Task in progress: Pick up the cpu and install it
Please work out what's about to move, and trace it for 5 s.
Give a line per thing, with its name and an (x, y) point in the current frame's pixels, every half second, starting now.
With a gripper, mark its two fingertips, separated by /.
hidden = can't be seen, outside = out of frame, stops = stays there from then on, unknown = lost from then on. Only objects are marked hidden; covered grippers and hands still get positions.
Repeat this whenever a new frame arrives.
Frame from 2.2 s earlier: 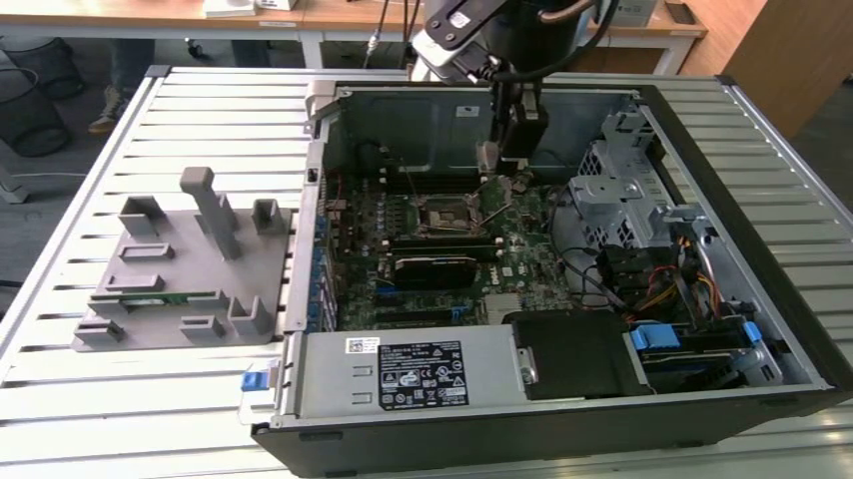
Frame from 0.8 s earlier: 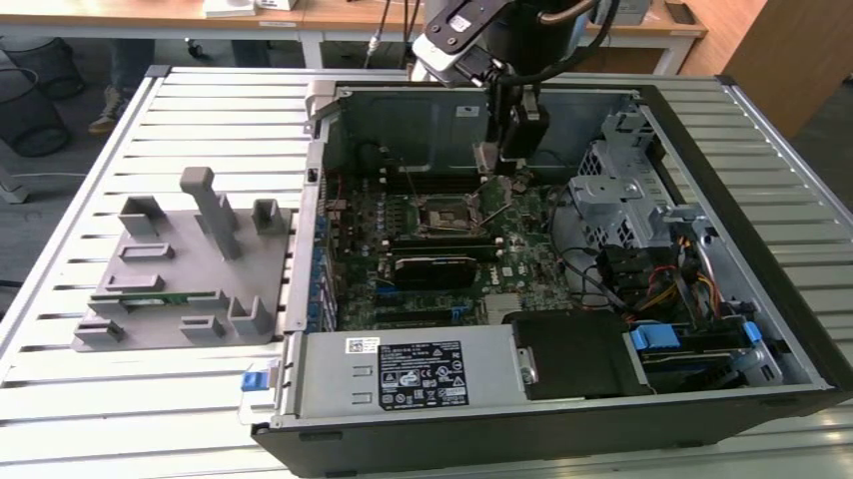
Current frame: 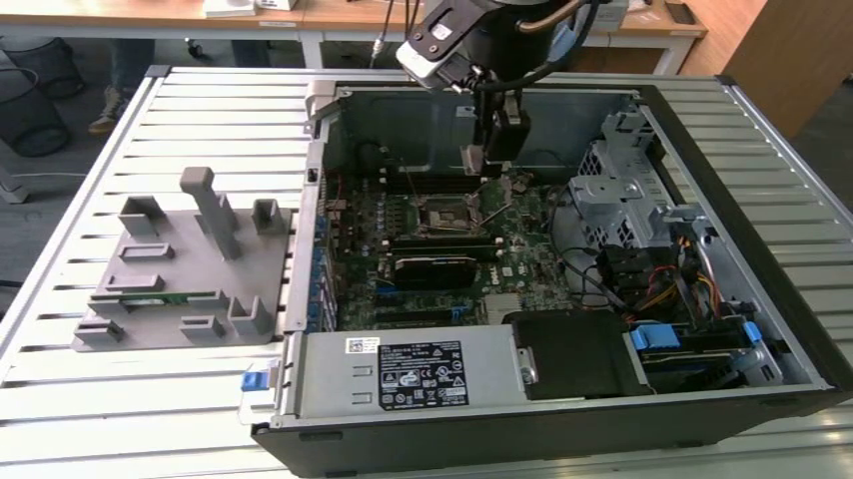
square silver CPU: (482, 158) (480, 161) (471, 162) (466, 165) (464, 170) (462, 175) (459, 179) (457, 180) (455, 180) stops
gripper: (487, 180)/(481, 152) (486, 182)/(478, 155) (477, 181)/(470, 155) (472, 184)/(465, 158) (470, 189)/(463, 164) (469, 195)/(462, 169) (466, 199)/(459, 174) (464, 197)/(458, 172) (461, 199)/(455, 174) (459, 203)/(454, 178) (456, 206)/(450, 181)

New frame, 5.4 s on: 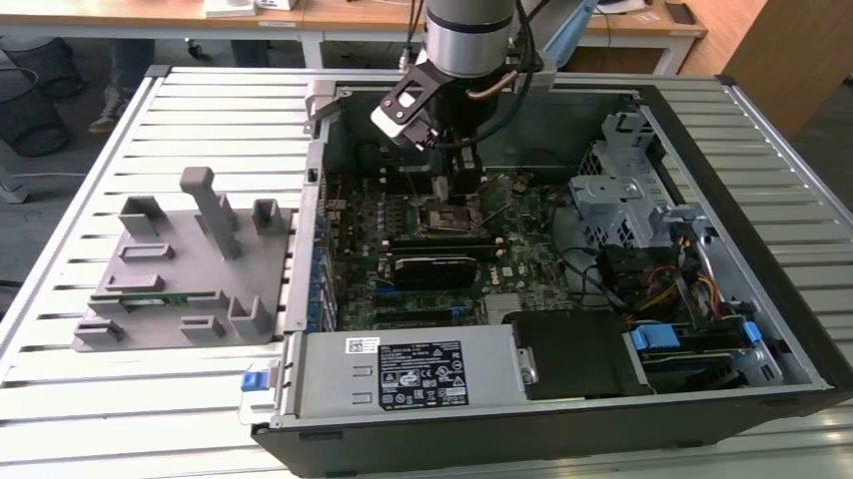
square silver CPU: (450, 188) (449, 192) (449, 197) (448, 200) (448, 203) (447, 206) stops
gripper: (454, 207)/(449, 183) (453, 211)/(448, 187) (452, 215)/(448, 191) (451, 217)/(447, 193) (451, 221)/(447, 197) (450, 225)/(446, 201) stops

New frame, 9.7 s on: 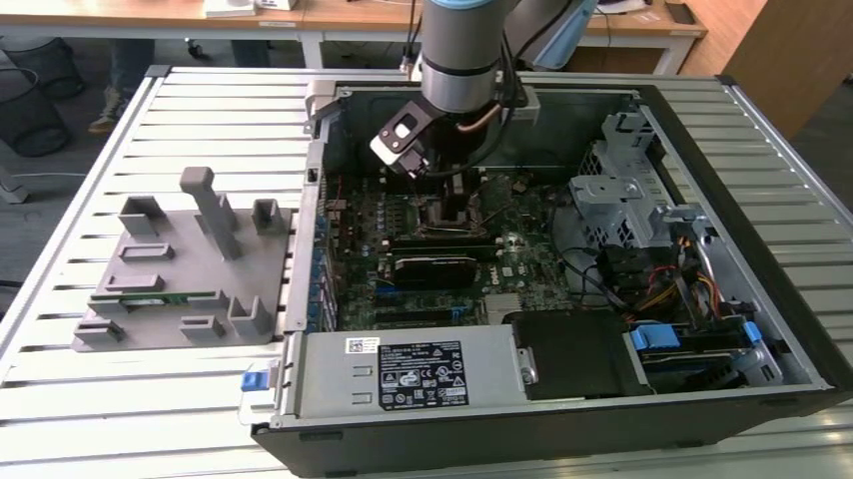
gripper: (447, 223)/(444, 201) (446, 215)/(445, 203) (446, 206)/(446, 205) (446, 203)/(446, 202) (447, 200)/(446, 200) (447, 195)/(447, 194) (448, 186)/(448, 186) (450, 177)/(450, 176) (450, 182)/(450, 182) (459, 184)/(459, 184) (475, 184)/(475, 184)

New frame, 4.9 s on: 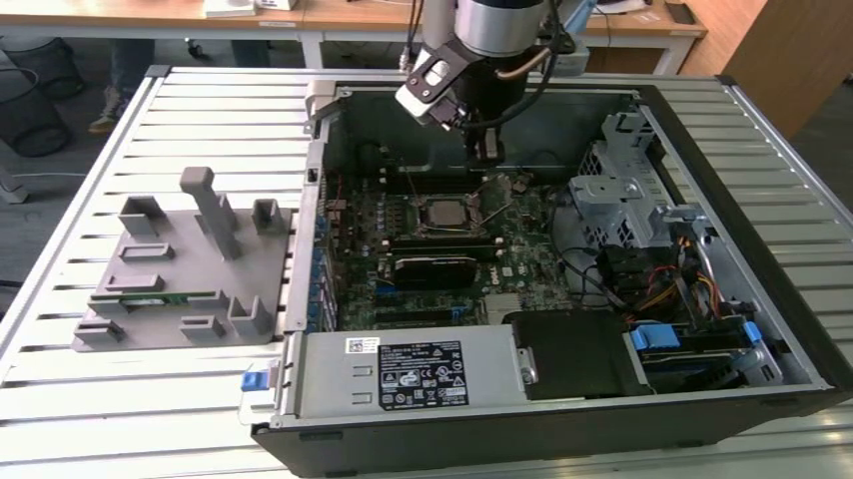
gripper: (472, 184)/(472, 184) (482, 185)/(481, 185) (486, 186)/(486, 186) (492, 186)/(492, 185) (495, 185)/(495, 185) (503, 185)/(502, 184) (508, 185)/(508, 185) (511, 186)/(511, 186) (516, 186)/(516, 186) (519, 188)/(519, 187) (519, 192)/(519, 192)

